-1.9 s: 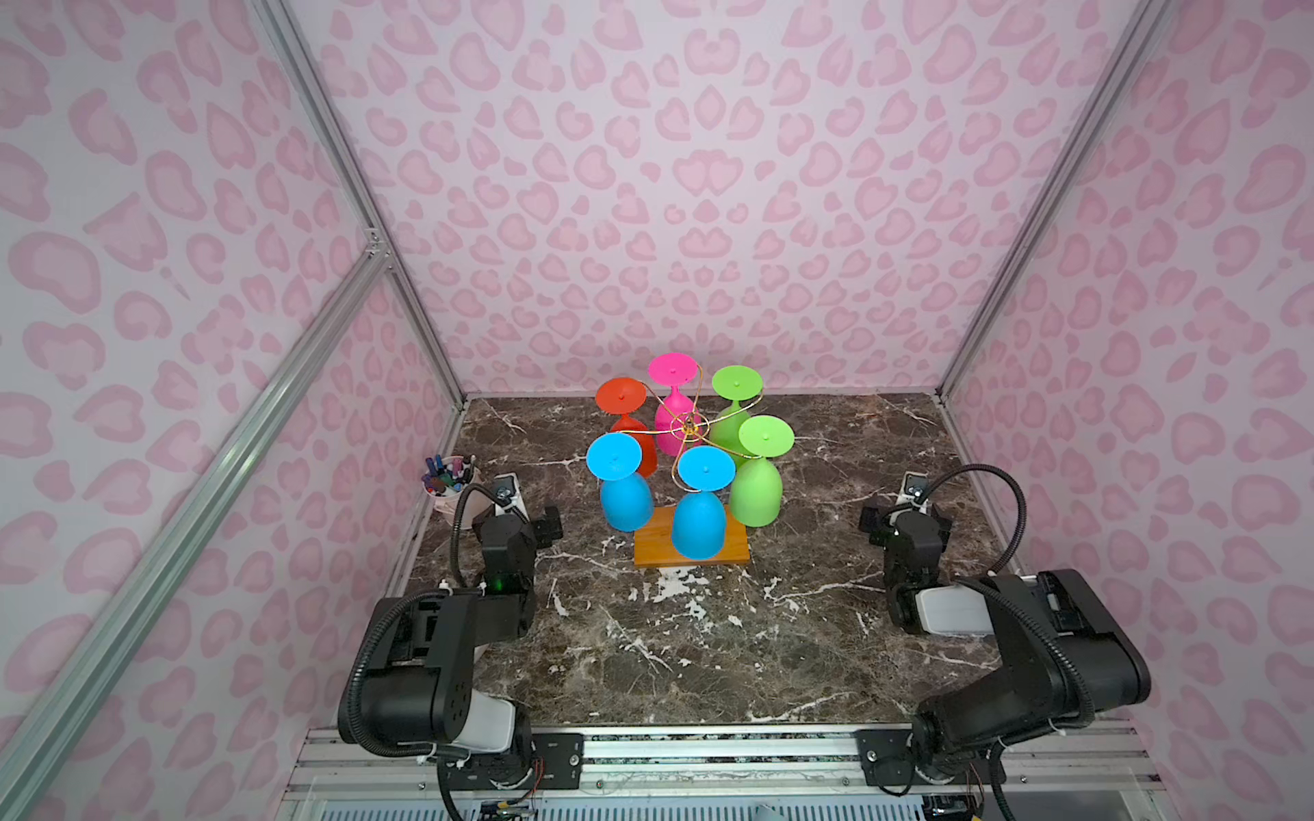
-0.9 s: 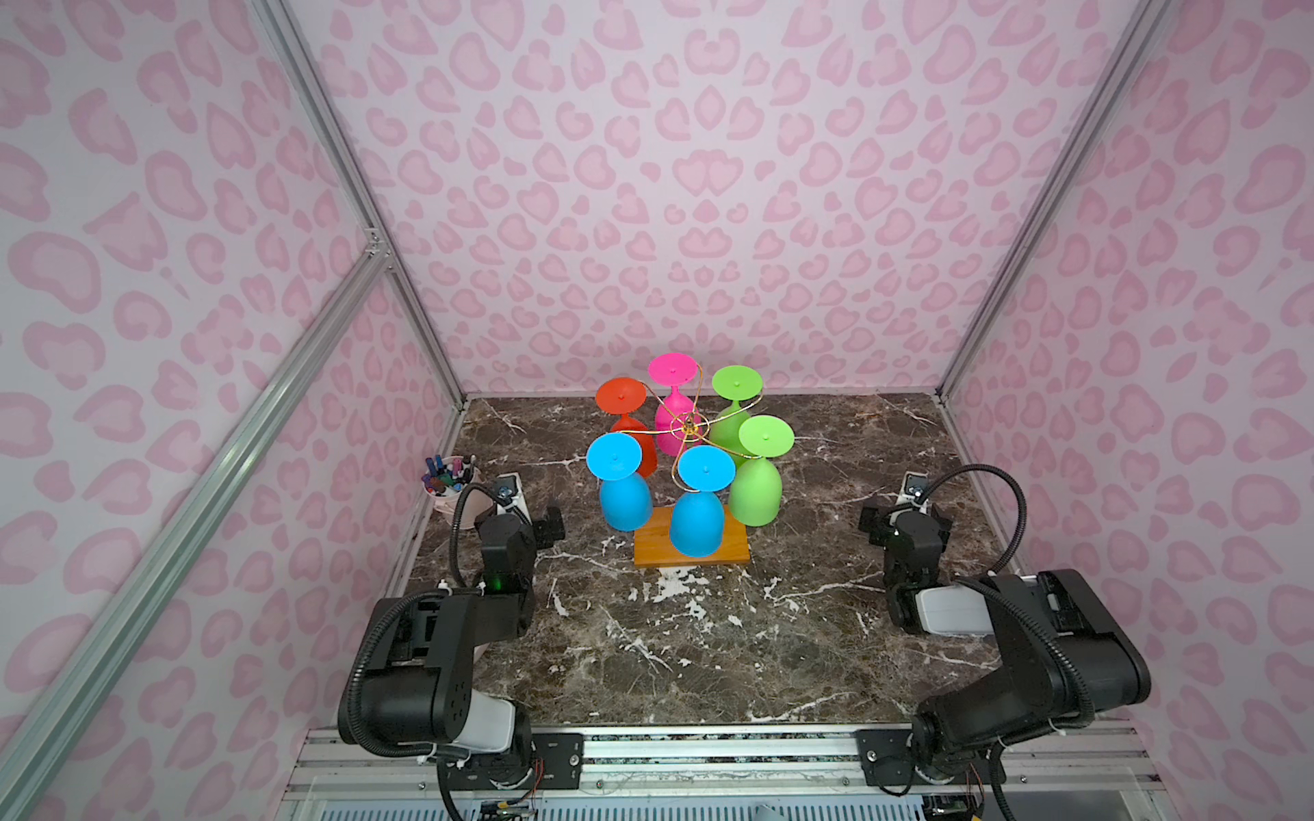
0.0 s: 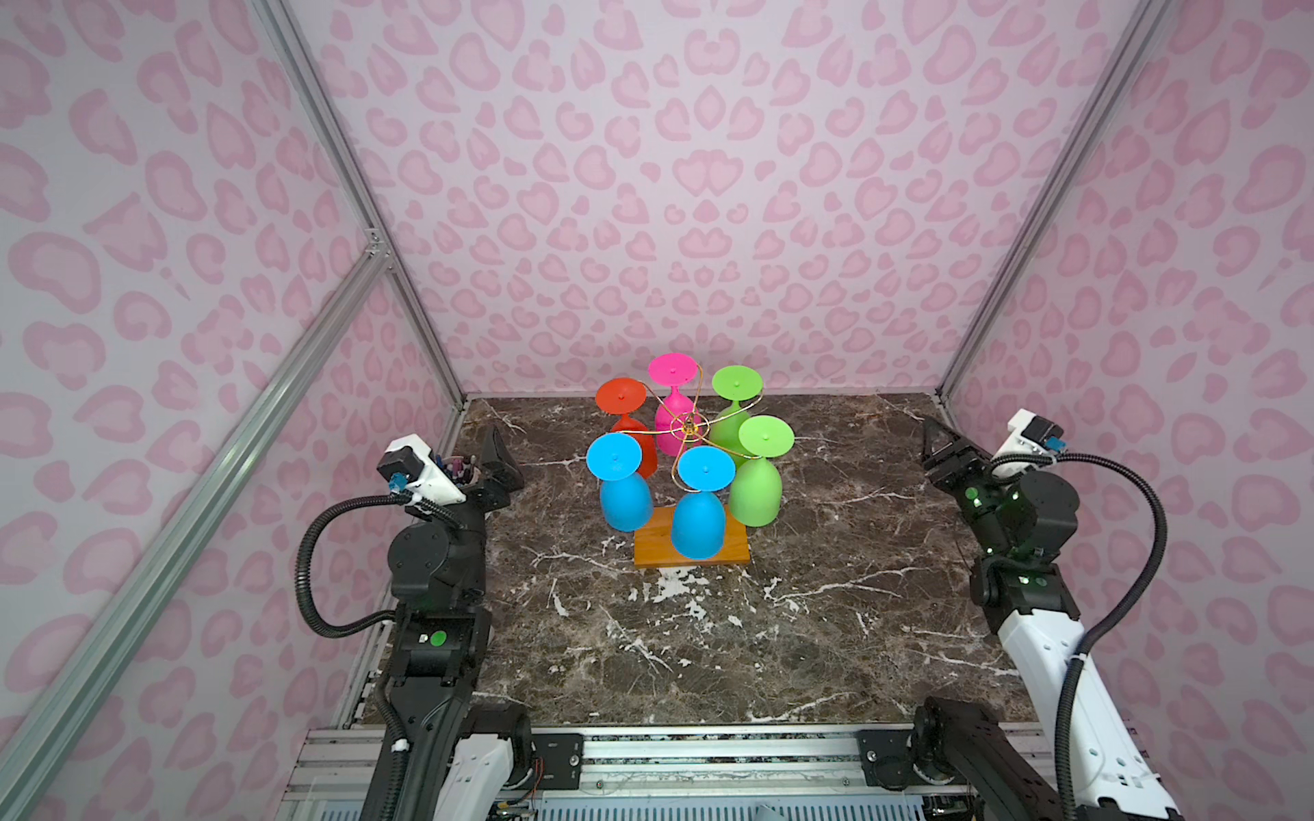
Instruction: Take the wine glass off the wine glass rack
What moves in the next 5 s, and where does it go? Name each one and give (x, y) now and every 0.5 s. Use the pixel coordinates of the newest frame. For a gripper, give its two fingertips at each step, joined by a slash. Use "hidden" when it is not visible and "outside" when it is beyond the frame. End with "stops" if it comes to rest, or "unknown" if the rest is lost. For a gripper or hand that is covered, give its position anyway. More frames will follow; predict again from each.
robot's right gripper: (927, 419)/(950, 434) (829, 421)/(833, 425) (789, 433)/(791, 439) (782, 426)/(783, 430) (780, 425)/(780, 426) (780, 424)/(780, 424) (784, 418)/(784, 419) (784, 426)/(784, 427) (773, 434)/(773, 435) (766, 425)/(766, 425) (765, 412)/(765, 413)

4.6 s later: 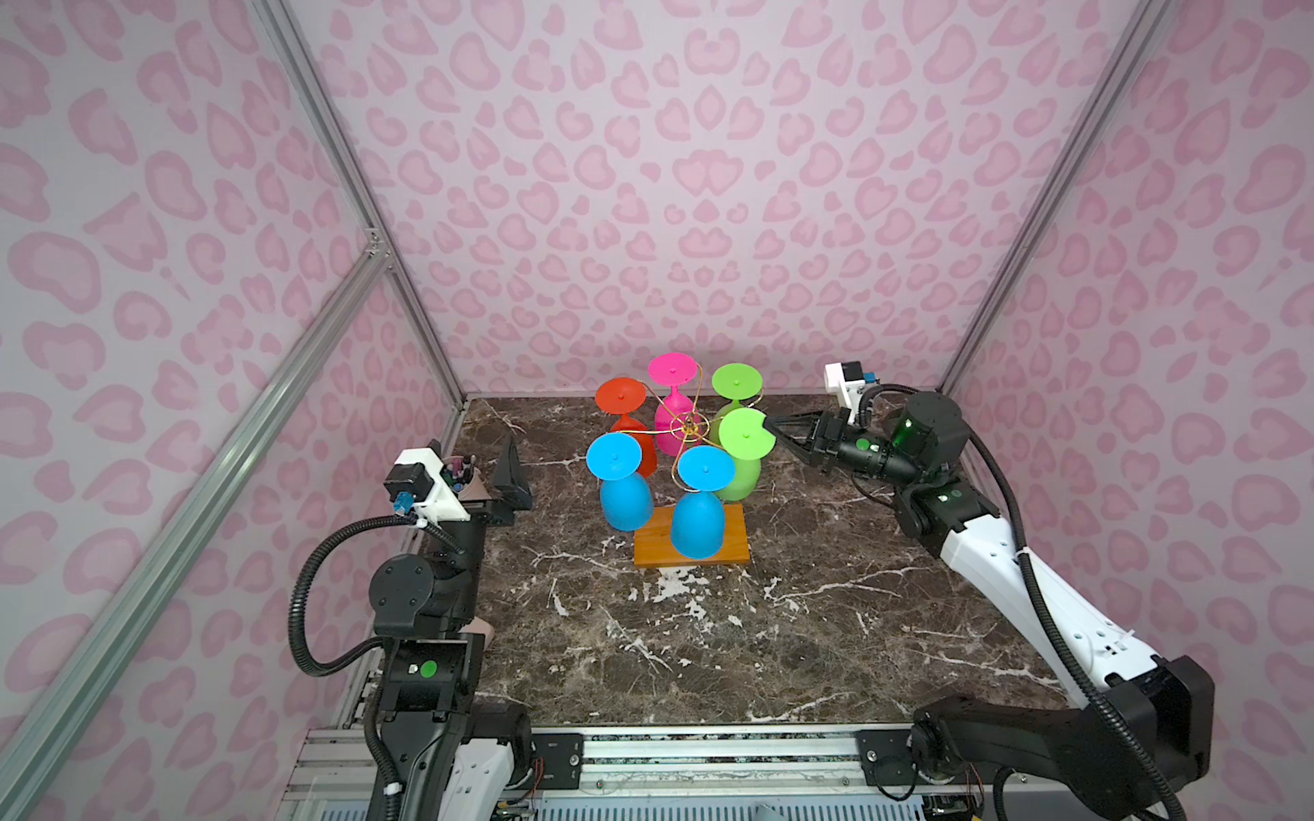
green plastic wine glass: (741, 460) (751, 452) (762, 444) (794, 436) (860, 427) (847, 374) (815, 340) (765, 335) (738, 330) (726, 320) (715, 307)
robot's left gripper: (438, 441)/(509, 436) (437, 441)/(508, 436) (437, 441)/(508, 436) (435, 442)/(506, 436) (465, 405)/(528, 407) (598, 351)/(623, 368) (692, 341)/(702, 354) (713, 335)/(721, 344) (719, 333)/(723, 337) (724, 332)/(725, 333) (707, 295)/(707, 294)
robot's right gripper: (765, 422)/(765, 423) (767, 411)/(767, 412) (782, 402)/(782, 404) (822, 402)/(822, 403) (890, 395)/(890, 396) (903, 340)/(904, 341) (842, 323)/(843, 323) (780, 320)/(781, 320) (755, 322)/(756, 321) (751, 318)/(752, 317) (791, 377)/(831, 348)

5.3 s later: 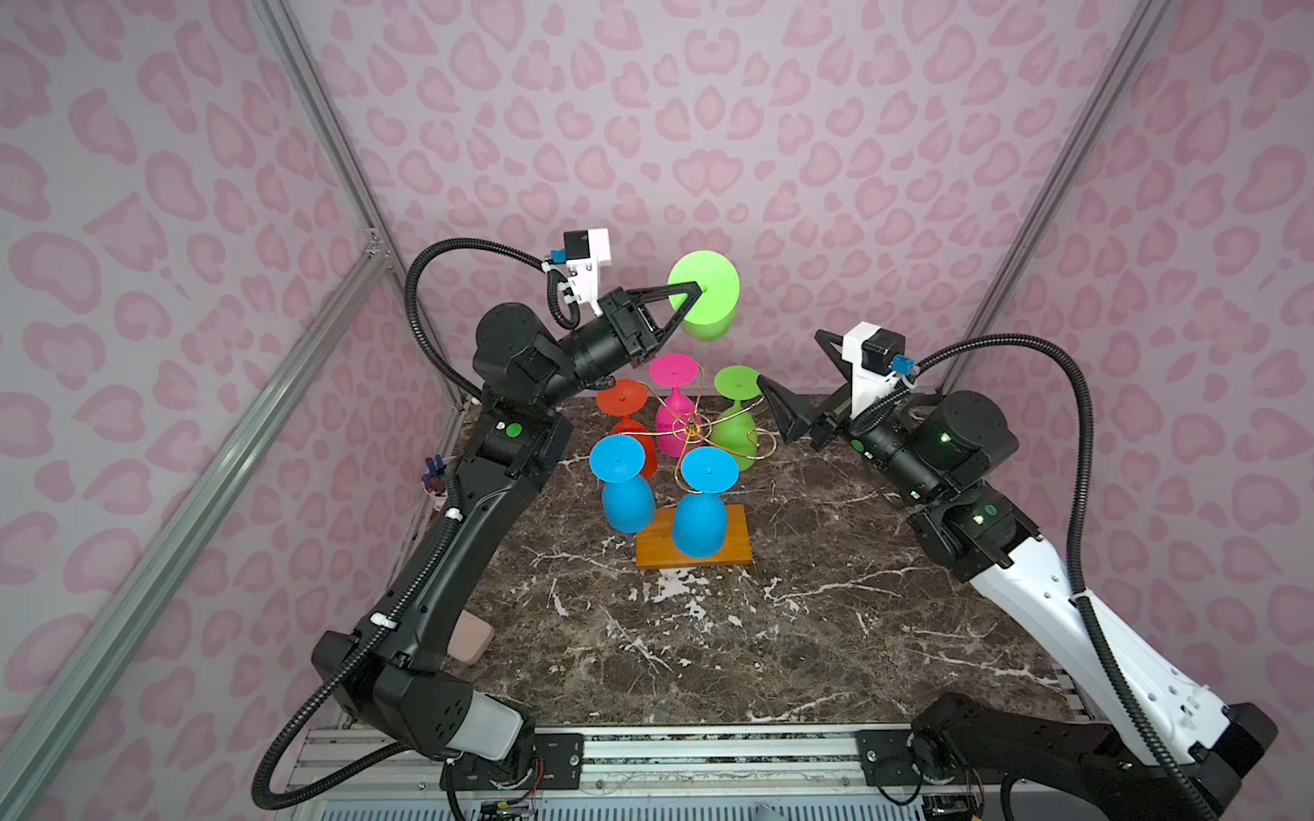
green plastic wine glass: (706, 302) (706, 306) (708, 310) (711, 312) (725, 307) (758, 298) (779, 313) (760, 350) (735, 369) stops
robot's left gripper: (698, 289)/(699, 289) (693, 288)/(693, 286) (690, 287)/(689, 286) (692, 293)/(692, 291) (696, 297)/(695, 294) (672, 299)/(668, 276) (638, 283)/(674, 309) (675, 301)/(703, 342) (695, 314)/(714, 348) (705, 333)/(706, 336) (698, 328)/(700, 331)
robot's right gripper: (760, 377)/(816, 335) (710, 346)/(766, 298) (685, 332)/(738, 285) (681, 330)/(732, 287) (689, 332)/(727, 299) (726, 309)/(767, 284) (757, 345)/(798, 323) (741, 387)/(778, 362) (716, 403)/(751, 376) (709, 409)/(744, 383) (705, 412)/(752, 376)

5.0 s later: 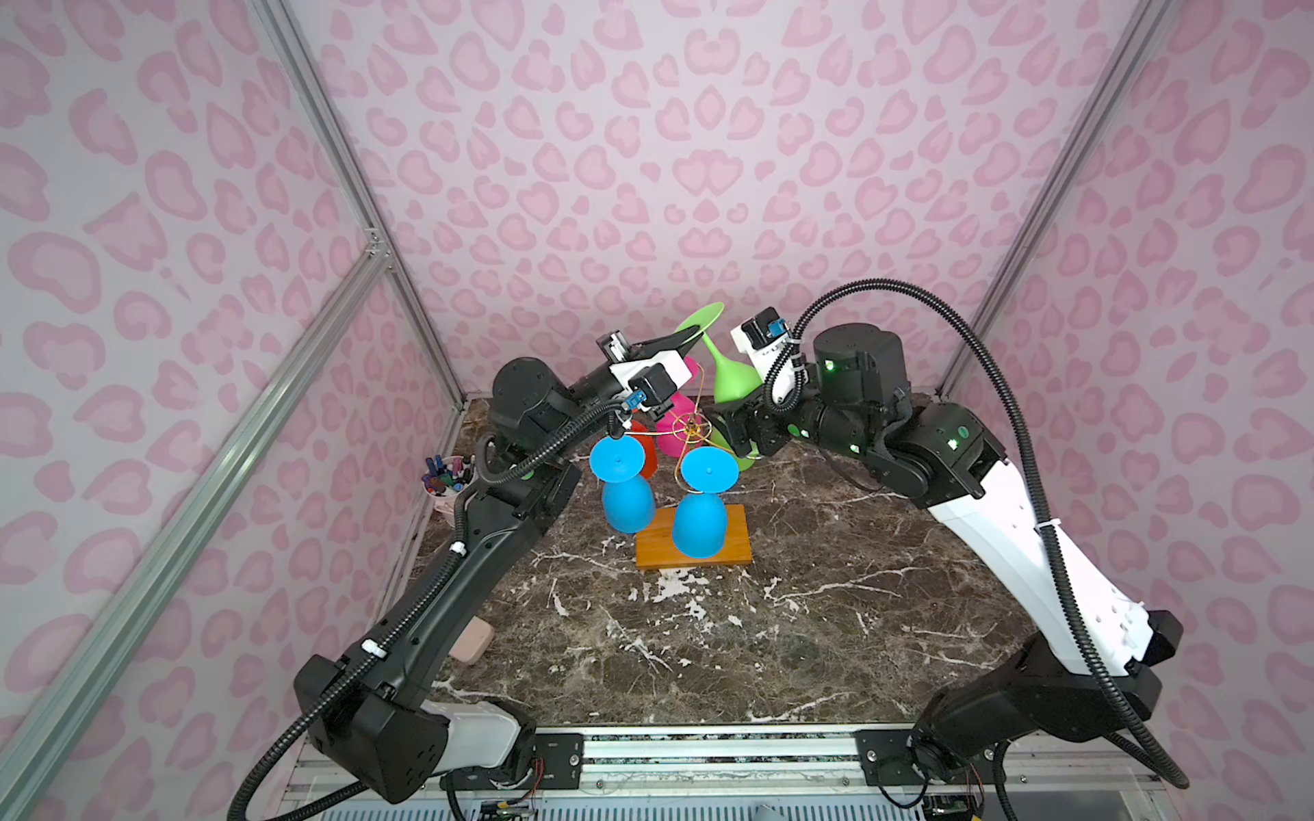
green plastic wine glass: (731, 372) (737, 359) (716, 349) (706, 344) (711, 348) (714, 346) (743, 333) (781, 330) (814, 341) (818, 383) (806, 422)
robot's left gripper: (698, 328)/(700, 331) (677, 308)/(679, 311) (623, 293)/(626, 294) (635, 308)/(637, 310) (643, 314)/(645, 316) (641, 313)/(643, 314) (616, 303)/(650, 321) (537, 315)/(604, 334) (463, 380)/(534, 377) (450, 405)/(519, 396) (456, 405)/(524, 399)
robot's right gripper: (705, 412)/(752, 376) (731, 410)/(785, 369) (796, 408)/(838, 379) (782, 381)/(804, 365) (753, 349)/(769, 338) (745, 338)/(748, 337) (762, 336)/(763, 336) (876, 290)/(878, 289) (859, 319)/(861, 319) (841, 381)/(842, 380) (829, 414)/(831, 413)

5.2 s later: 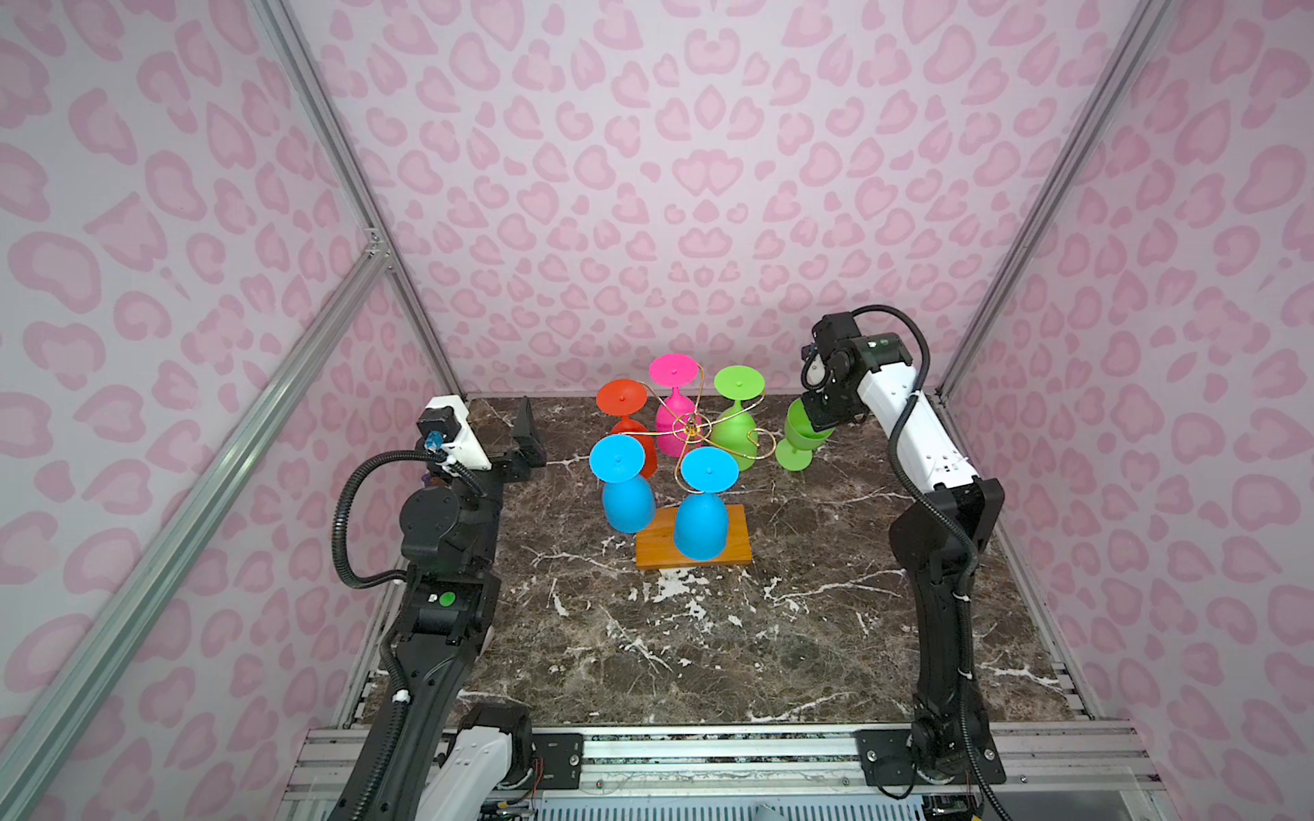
robot's right gripper: (824, 421)/(826, 421) (818, 436)/(820, 435) (813, 433)/(825, 430) (825, 378)/(843, 377) (799, 355)/(817, 363) (752, 355)/(770, 360) (747, 365)/(759, 368) stops

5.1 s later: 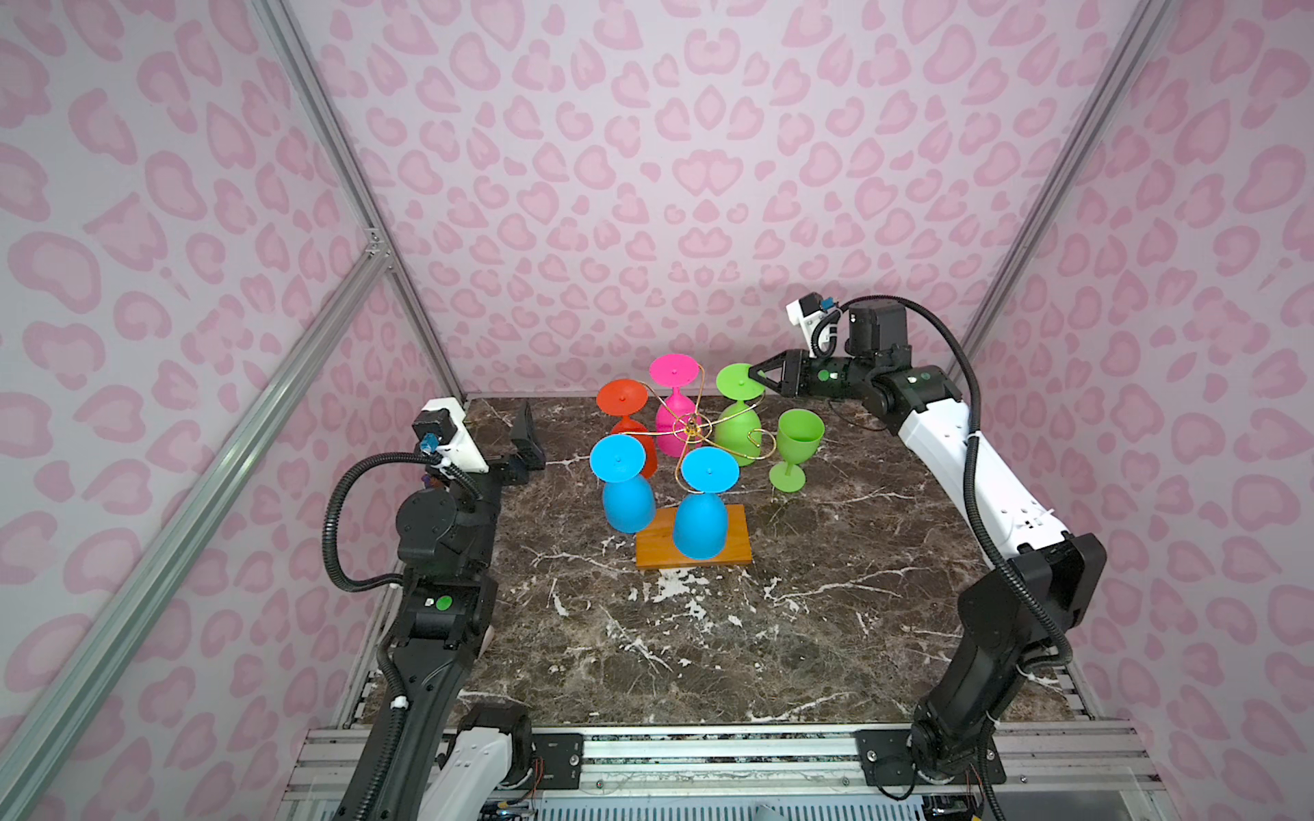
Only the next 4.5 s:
green plastic wine glass: (739, 417) (744, 410) (746, 404) (747, 400) (749, 397) (753, 399) (749, 403) (730, 403) (726, 382) (747, 359)
robot's right gripper: (750, 373)/(755, 374) (751, 366)/(753, 367) (749, 364)/(750, 365) (751, 362)/(752, 362) (759, 354)/(759, 355) (766, 357)/(766, 357) (762, 362)/(763, 363) (738, 366)/(738, 367) (732, 343)/(733, 344) (780, 314)/(780, 315)

